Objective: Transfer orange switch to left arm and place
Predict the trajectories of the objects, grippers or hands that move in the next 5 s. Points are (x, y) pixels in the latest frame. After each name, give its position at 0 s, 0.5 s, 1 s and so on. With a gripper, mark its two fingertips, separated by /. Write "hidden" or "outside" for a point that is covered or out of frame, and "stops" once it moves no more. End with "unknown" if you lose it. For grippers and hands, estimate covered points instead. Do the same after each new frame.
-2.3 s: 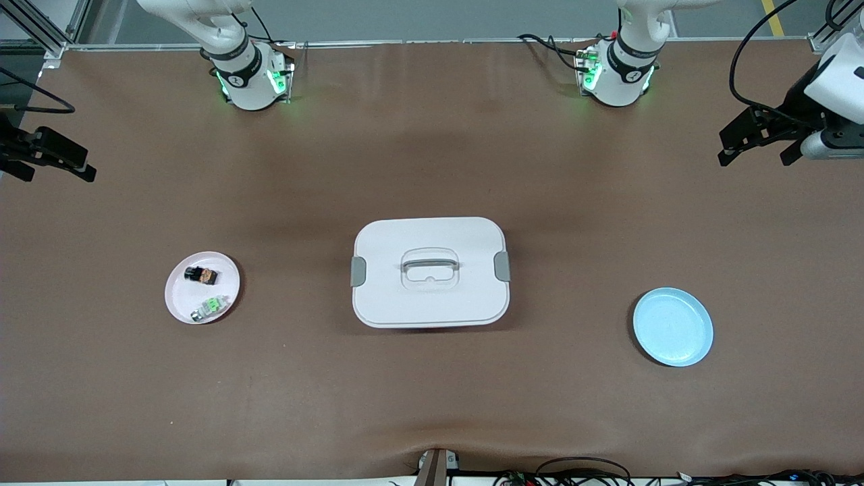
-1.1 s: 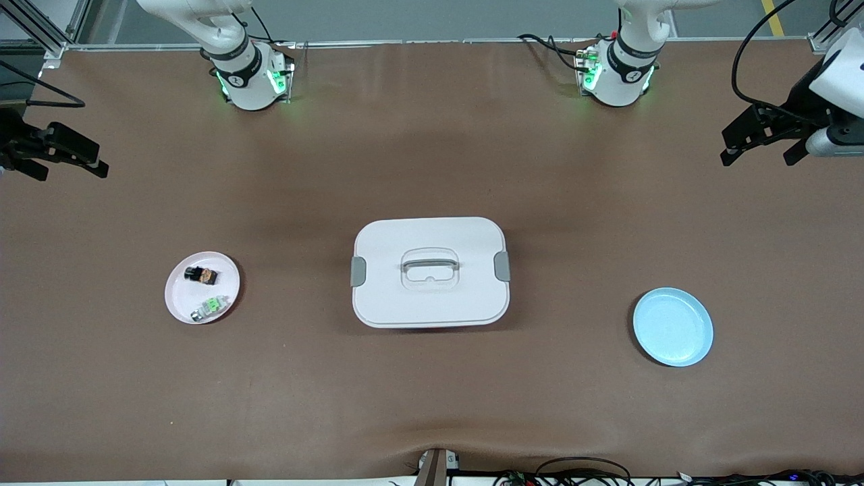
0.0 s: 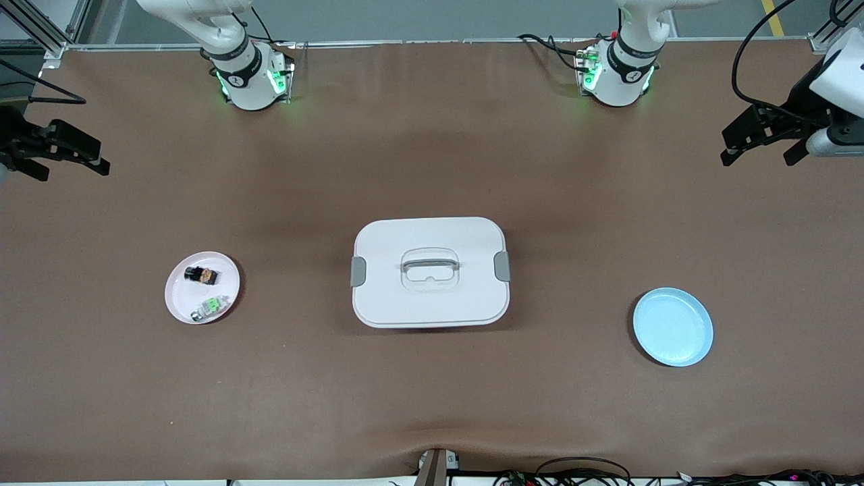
robot's right gripper: (50, 175)/(106, 170) (49, 175)/(105, 170) (48, 175)/(104, 170) (46, 175)/(103, 170) (45, 175)/(102, 170) (46, 175)/(102, 170) (46, 175)/(102, 170) (44, 175)/(100, 170) (44, 175)/(100, 170) (41, 171)/(95, 174) (47, 185)/(101, 190)

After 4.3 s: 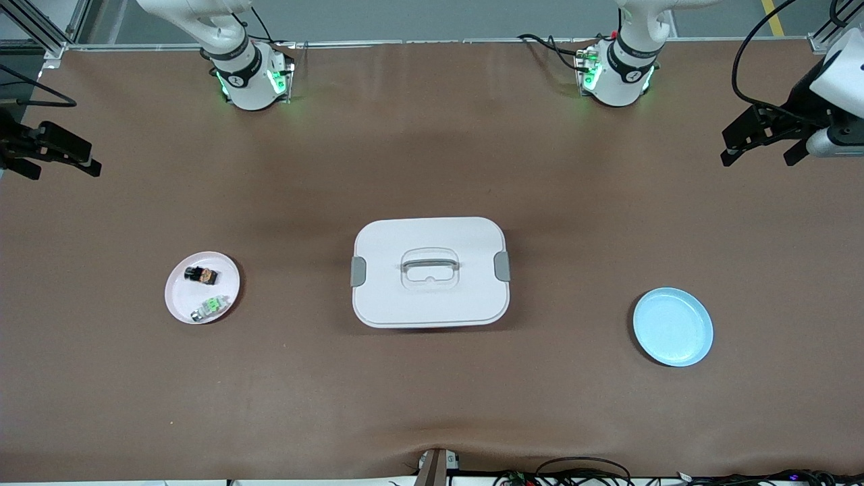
orange and black switch: (201, 275) (201, 275) (201, 275) (201, 275) (201, 275) (201, 275) (201, 275) (201, 275) (201, 275) (202, 274) (217, 267)
robot's left gripper: (725, 162)/(783, 162) (725, 162)/(783, 162) (725, 162)/(783, 162) (725, 163)/(783, 162) (726, 163)/(783, 163) (726, 163)/(784, 163) (730, 160)/(789, 160) (702, 140)/(762, 149) (655, 130)/(701, 150) (606, 165)/(640, 189) (561, 207)/(581, 233)
robot's right gripper: (41, 174)/(97, 171) (41, 173)/(95, 178) (70, 216)/(121, 222) (96, 245)/(142, 252) (143, 261)/(182, 267) (160, 265)/(196, 269) (172, 268)/(206, 272) (183, 268)/(215, 273) (185, 270)/(213, 274) (188, 268)/(212, 272) (202, 251)/(223, 263)

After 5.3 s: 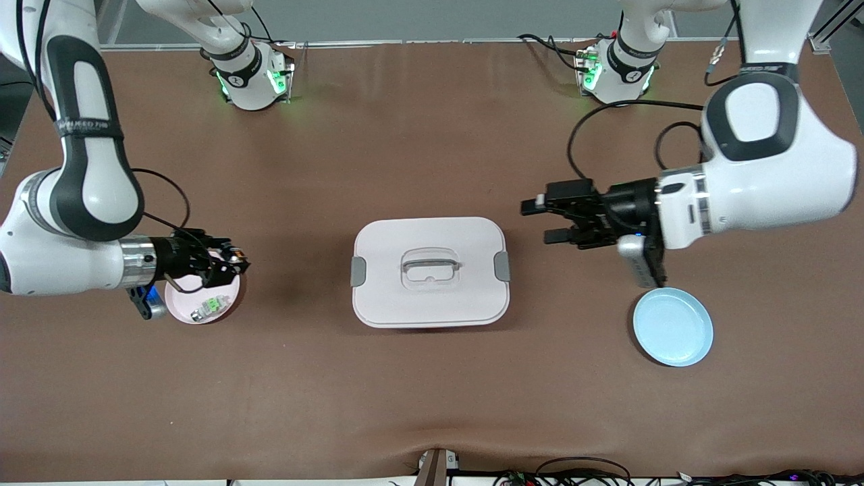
orange and black switch: (235, 261) (306, 250) (349, 247) (374, 234) (389, 228) (398, 227) (406, 227) (411, 228) (413, 230) (418, 235) (455, 226)
robot's left gripper: (523, 210)/(544, 236) (463, 213)/(489, 240) (409, 207)/(440, 226) (383, 214)/(414, 229) (382, 216)/(413, 229) (392, 212)/(423, 227) (387, 213)/(418, 227) (388, 218)/(404, 225) (391, 220)/(402, 226) (396, 225)/(407, 230) (424, 215)/(436, 222)
robot's right gripper: (228, 243)/(245, 264) (304, 227)/(316, 258) (354, 227)/(358, 262) (384, 206)/(385, 243) (397, 205)/(398, 242) (399, 210)/(400, 247) (409, 207)/(410, 243) (415, 205)/(417, 240) (417, 207)/(419, 242) (410, 204)/(411, 251) (355, 222)/(368, 264)

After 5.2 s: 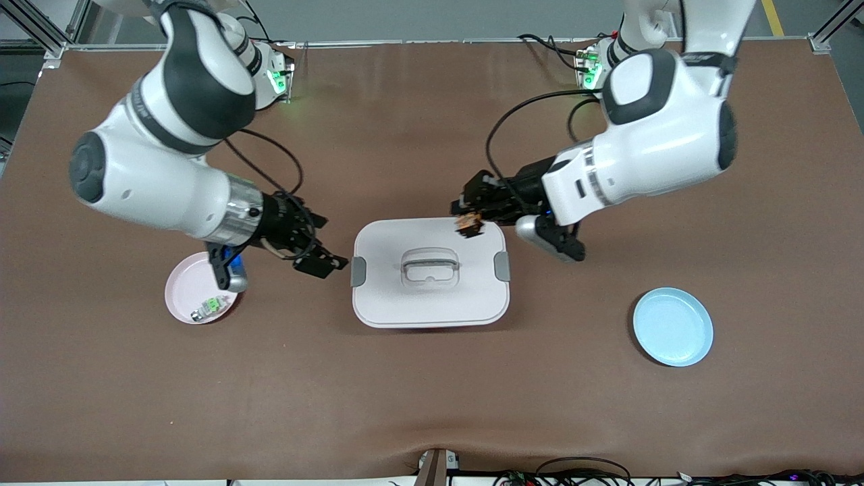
orange and black switch: (467, 223) (556, 187) (652, 180) (673, 207) (694, 236) (710, 264) (701, 292) (691, 317) (681, 320) (673, 320) (674, 319)
robot's left gripper: (453, 208)/(466, 216) (546, 175)/(562, 184) (637, 169)/(655, 174) (721, 192)/(741, 190) (710, 238)/(724, 227) (709, 277)/(714, 261) (700, 313)/(698, 296) (695, 329)/(692, 313) (684, 336)/(681, 321) (672, 329)/(670, 315) (676, 325)/(674, 311)
robot's right gripper: (324, 225)/(344, 262) (229, 246)/(268, 261) (161, 253)/(208, 252) (106, 239)/(158, 233) (86, 236)/(139, 231) (56, 233)/(114, 232) (44, 222)/(104, 222) (51, 211)/(107, 213) (56, 208)/(110, 210) (54, 204)/(108, 206) (51, 201)/(105, 203)

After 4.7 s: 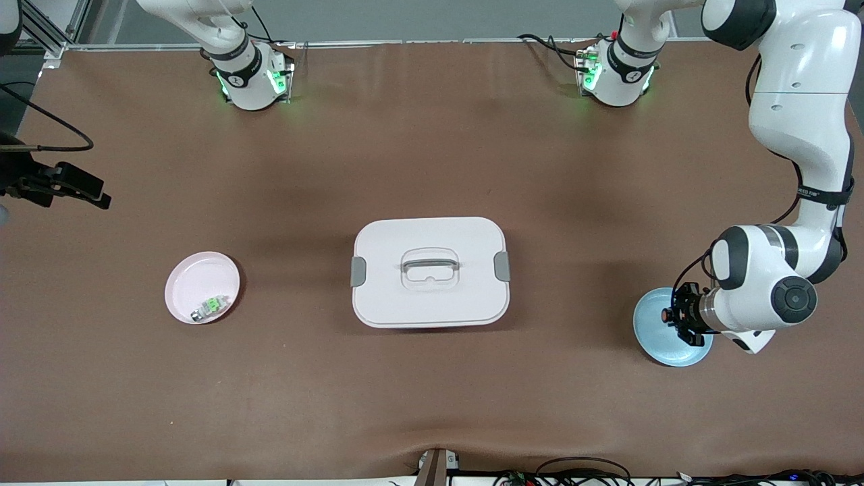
robot's left gripper: (672, 325)/(670, 311) (676, 329)/(674, 315) (671, 330)/(670, 316) (667, 328)/(666, 315) (669, 342)/(666, 314) (665, 350)/(663, 313) (656, 333)/(670, 300) (653, 321)/(682, 301) (653, 316)/(691, 313) (669, 319)/(710, 317) (693, 292)/(739, 290)
robot's right gripper: (53, 202)/(106, 203) (51, 201)/(105, 203) (52, 202)/(106, 203) (54, 204)/(108, 205) (51, 195)/(105, 197) (40, 193)/(95, 195) (36, 195)/(92, 198) (34, 197)/(90, 199) (55, 198)/(112, 197) (58, 194)/(115, 194) (62, 193)/(119, 192)

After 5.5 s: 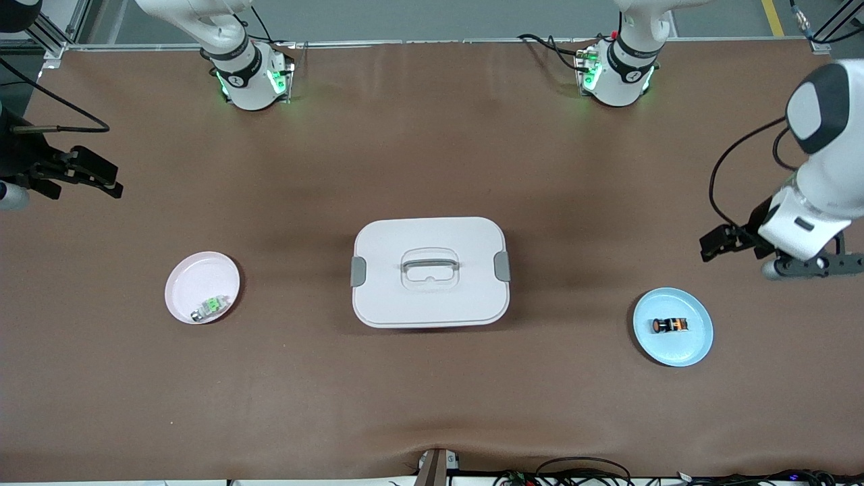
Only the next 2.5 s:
robot's left gripper: (705, 259)/(754, 256) (696, 223)/(748, 221) (718, 210)/(771, 208) (736, 195)/(793, 192) (732, 181)/(791, 179) (733, 169)/(792, 167)

